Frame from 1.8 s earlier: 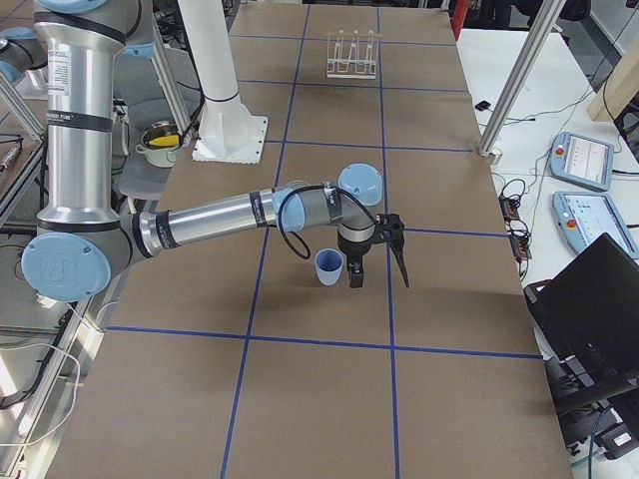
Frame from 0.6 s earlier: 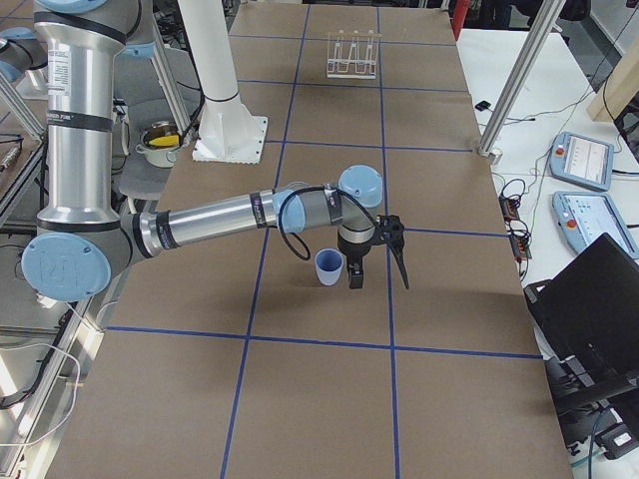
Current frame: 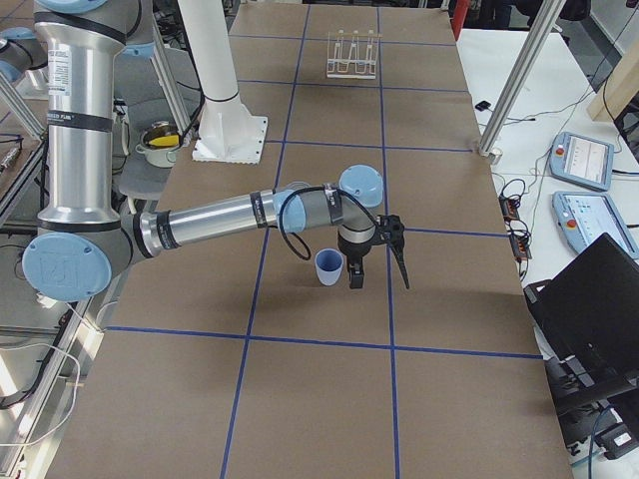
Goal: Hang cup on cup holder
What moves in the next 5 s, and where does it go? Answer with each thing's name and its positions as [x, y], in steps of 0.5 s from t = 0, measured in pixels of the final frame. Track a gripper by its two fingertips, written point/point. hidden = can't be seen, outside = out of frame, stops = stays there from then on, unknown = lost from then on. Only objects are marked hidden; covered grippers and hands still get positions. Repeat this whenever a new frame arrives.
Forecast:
robot's right gripper: [350, 254]/[354, 285] [351, 253]/[355, 283] [351, 252]/[355, 283] [350, 247]/[356, 277] [347, 243]/[353, 272] [345, 239]/[349, 267] [335, 243]/[339, 270] [329, 250]/[334, 277] [328, 257]/[332, 284] [327, 264]/[330, 286] [327, 272]/[327, 274]

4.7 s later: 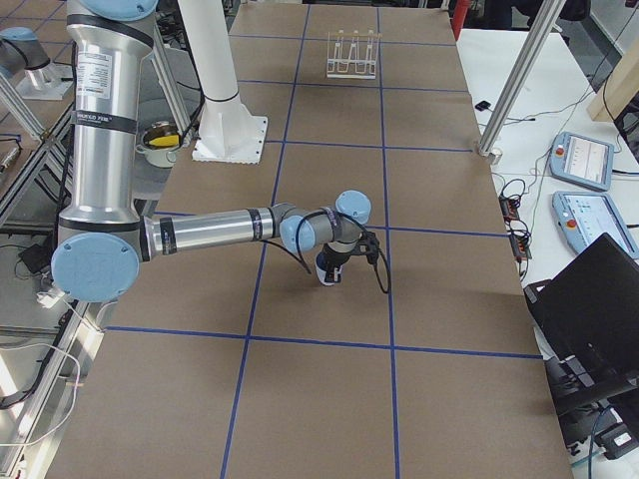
light blue cup: [329, 266] hidden hidden hidden hidden hidden [348, 62] [341, 52] [335, 42] [335, 36] [335, 30]
robot's left gripper: outside/[346, 1] outside/[346, 1] outside/[349, 1] outside [362, 2]/[364, 7] [361, 16]/[366, 16] [350, 33]/[358, 26] [349, 39]/[357, 27] [350, 37]/[362, 15] [342, 35]/[353, 11] [338, 34]/[349, 9]
robot's right gripper: [326, 269]/[328, 282] [330, 264]/[330, 265] [337, 220]/[337, 222] [351, 166]/[351, 167] [357, 137]/[356, 139] [354, 104]/[354, 106] [344, 78]/[343, 79] [335, 60]/[334, 62] [328, 51]/[328, 52] [329, 40]/[328, 41] [328, 37]/[327, 39]

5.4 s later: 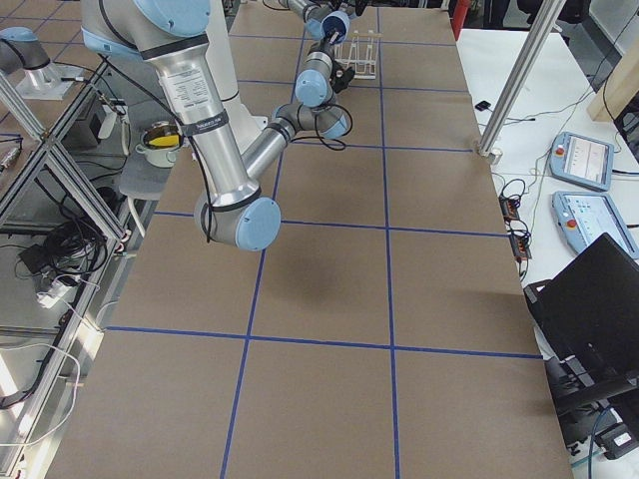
light blue cup: [335, 26] [335, 24] [336, 22] [336, 24] [337, 27] [345, 26] [362, 25] [386, 22] [403, 15] [400, 16] [390, 21]
robot's left gripper: [336, 33]/[348, 7] [334, 33]/[346, 7] [330, 34]/[343, 9] [330, 32]/[341, 13] [330, 31]/[341, 13] [333, 30]/[343, 12] [355, 28]/[363, 11] [376, 25]/[381, 11] [397, 9]/[401, 3] [397, 7]/[399, 9] [388, 9]/[388, 14]
robot's right gripper: [328, 34]/[327, 36] [328, 31]/[327, 32] [328, 30]/[327, 31] [333, 27]/[326, 36] [336, 23]/[320, 45] [339, 33]/[324, 57] [357, 64]/[347, 92] [377, 124]/[375, 154] [383, 188]/[385, 218] [385, 226]/[392, 256] [386, 235]/[394, 264]

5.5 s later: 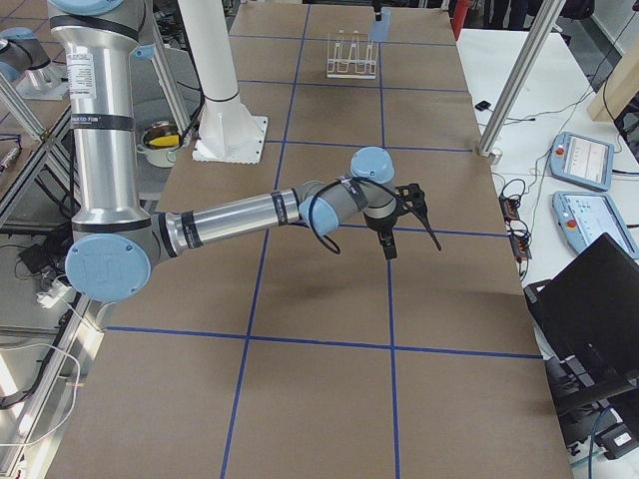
light blue cup: [379, 26] [376, 30] [373, 34] [371, 38] [370, 44] [368, 51] [367, 58] stops
robot's left gripper: [377, 15]/[376, 21] [371, 22]/[370, 29] [371, 24]/[369, 31] [370, 29]/[368, 37] [368, 33]/[367, 40] [368, 34]/[366, 42] [368, 30]/[366, 40] [372, 11]/[368, 21] [370, 4]/[365, 15] [368, 3]/[363, 13] [357, 5]/[354, 14]
robot's right gripper: [382, 227]/[390, 255] [381, 227]/[389, 255] [381, 226]/[389, 254] [381, 226]/[388, 254] [380, 226]/[388, 254] [380, 224]/[388, 252] [382, 220]/[390, 248] [381, 214]/[387, 242] [372, 222]/[379, 250] [363, 238]/[370, 267] [359, 244]/[367, 274]

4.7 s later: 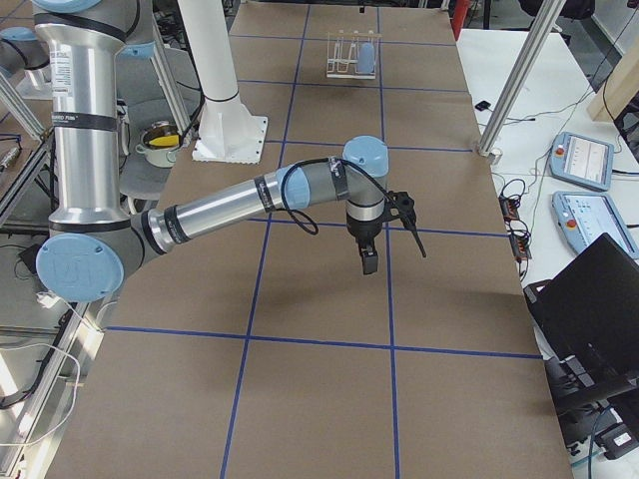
robot's right gripper: [360, 242]/[368, 272] [358, 245]/[365, 274] [352, 250]/[357, 281] [346, 257]/[351, 288] stops

